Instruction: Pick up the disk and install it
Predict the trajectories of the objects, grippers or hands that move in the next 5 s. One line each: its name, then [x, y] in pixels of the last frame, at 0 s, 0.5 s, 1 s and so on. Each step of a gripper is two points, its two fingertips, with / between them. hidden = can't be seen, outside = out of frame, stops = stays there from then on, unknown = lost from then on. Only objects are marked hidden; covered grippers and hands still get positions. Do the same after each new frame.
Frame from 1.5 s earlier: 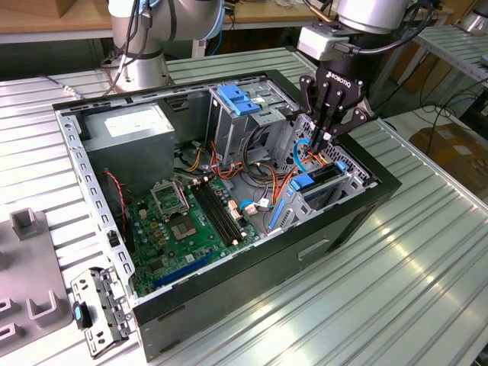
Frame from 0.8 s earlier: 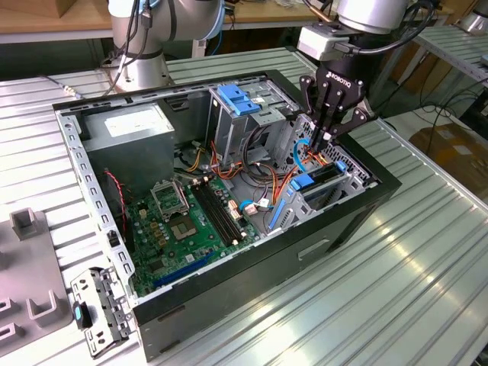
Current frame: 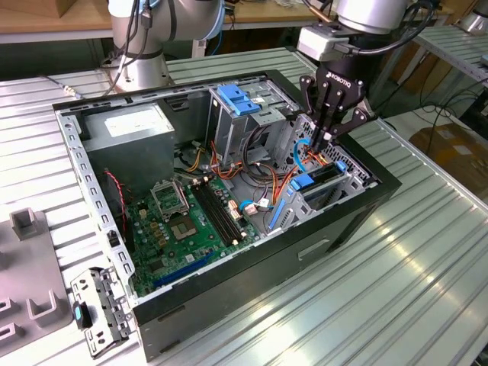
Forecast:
gripper: [317, 144]/[320, 147] [319, 145]/[322, 147] [321, 146]/[324, 148] [318, 148]/[321, 150] [319, 150]/[321, 153] [320, 154]/[323, 156] [322, 157]/[324, 159] [323, 158]/[326, 160] [323, 158]/[326, 161] [320, 156]/[323, 159] [323, 159]/[325, 162]

